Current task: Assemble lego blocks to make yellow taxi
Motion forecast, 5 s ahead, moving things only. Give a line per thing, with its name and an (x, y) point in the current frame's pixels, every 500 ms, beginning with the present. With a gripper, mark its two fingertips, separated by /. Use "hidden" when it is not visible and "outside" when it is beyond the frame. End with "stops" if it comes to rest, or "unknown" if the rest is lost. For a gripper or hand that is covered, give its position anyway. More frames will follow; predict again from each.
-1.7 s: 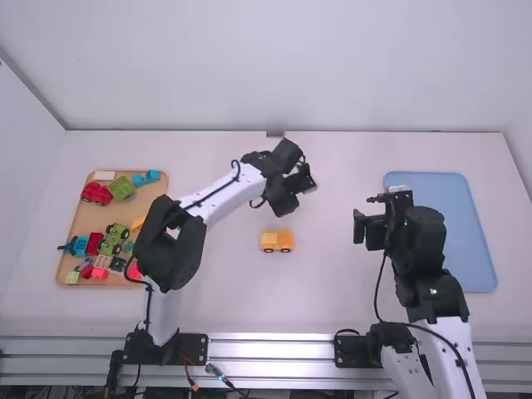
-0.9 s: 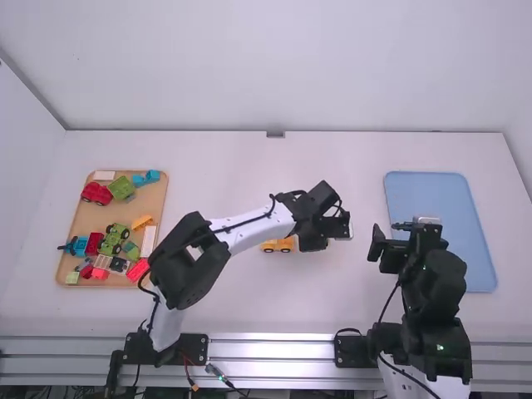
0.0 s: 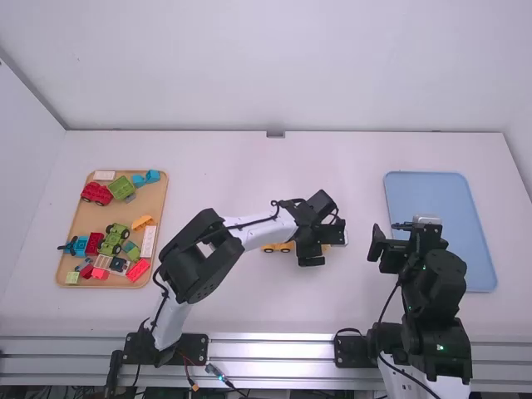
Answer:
robot's left gripper: (317, 231)/(319, 263) (302, 198)/(309, 232) (228, 179)/(245, 212) (222, 195)/(238, 227) (218, 192)/(235, 223) stops
robot's right gripper: (376, 225)/(420, 228) (354, 218)/(395, 207) (317, 229)/(343, 205) (314, 247)/(329, 221) (319, 255)/(334, 231) (314, 253)/(323, 236) (316, 248)/(321, 239) (314, 251)/(321, 240) (316, 244)/(320, 238) (315, 243)/(321, 239) (304, 244)/(311, 241)

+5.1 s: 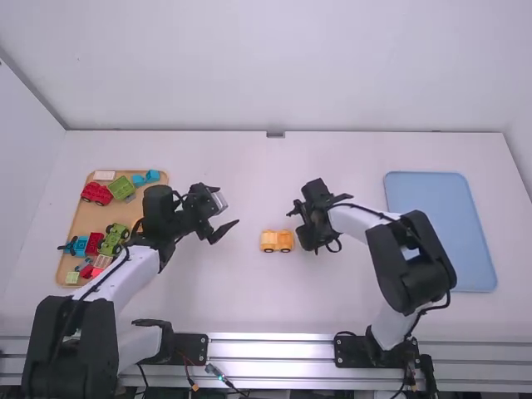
robot's left gripper: (220, 190)/(238, 220) (220, 190)/(238, 220) (220, 190)/(238, 220) (220, 190)/(238, 220) (220, 190)/(238, 220) (220, 190)/(238, 220) (220, 190)/(238, 220) (220, 190)/(238, 220) (225, 189)/(241, 221) (244, 205)/(249, 241) (259, 209)/(259, 243)
robot's right gripper: (304, 244)/(311, 241) (315, 237)/(322, 238) (322, 233)/(328, 239) (320, 233)/(325, 239) (321, 228)/(329, 240) (316, 221)/(333, 247) (320, 205)/(339, 231) (320, 194)/(347, 186) (314, 216)/(325, 180) (318, 231)/(315, 196) (324, 246)/(316, 214)

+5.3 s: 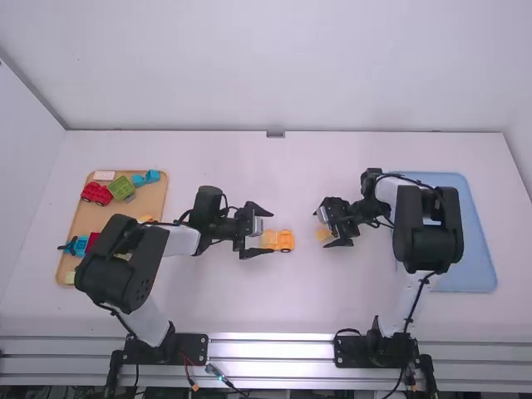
small yellow lego block: (322, 234) (322, 234) (322, 234) (322, 234) (322, 234) (322, 235) (322, 237) (314, 226) (299, 227) (288, 235) (286, 238)
robot's right gripper: (324, 246)/(314, 216) (326, 248)/(314, 220) (327, 246)/(315, 220) (320, 245)/(312, 224) (324, 245)/(316, 223) (321, 240)/(317, 231) (320, 243)/(317, 235) (314, 233)/(312, 226) (294, 232)/(294, 223) (284, 242)/(284, 233) (284, 242)/(284, 234)

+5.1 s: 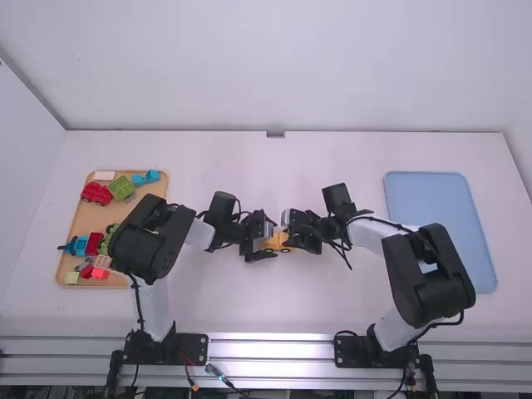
robot's left gripper: (277, 226)/(277, 255) (276, 225)/(276, 256) (278, 232)/(277, 254) (278, 234)/(277, 252) stops
robot's right gripper: (284, 242)/(284, 234) (284, 242)/(284, 234) (284, 242)/(284, 234) (284, 244)/(285, 236) (283, 249)/(284, 241) (281, 250)/(281, 241) (281, 250)/(281, 242) (281, 247)/(282, 239) (279, 257)/(281, 227) (287, 238)/(287, 238) (289, 242)/(289, 242)

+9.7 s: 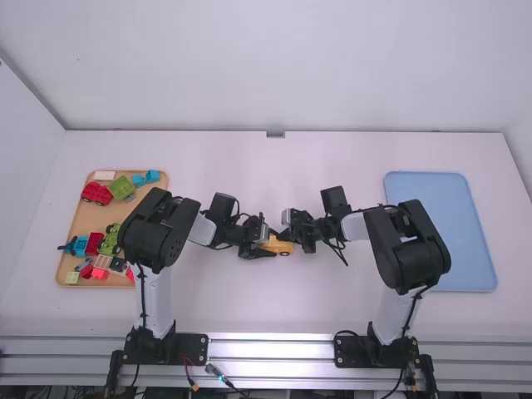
robot's left gripper: (278, 236)/(276, 254) (279, 237)/(277, 256) (279, 238)/(277, 256) (278, 227)/(277, 257) (247, 198)/(255, 227) (155, 191)/(186, 195) (123, 219)/(158, 209) (110, 205)/(143, 212) (116, 198)/(141, 216) (100, 201)/(130, 212) (122, 207)/(148, 223)
robot's right gripper: (279, 238)/(279, 238) (291, 244)/(291, 244) (300, 234)/(302, 215) (299, 229)/(310, 200) (295, 228)/(307, 200) (296, 226)/(308, 197) (295, 223)/(308, 194) (294, 216)/(308, 187) (293, 205)/(309, 178) (293, 198)/(310, 170) (302, 182)/(320, 154)

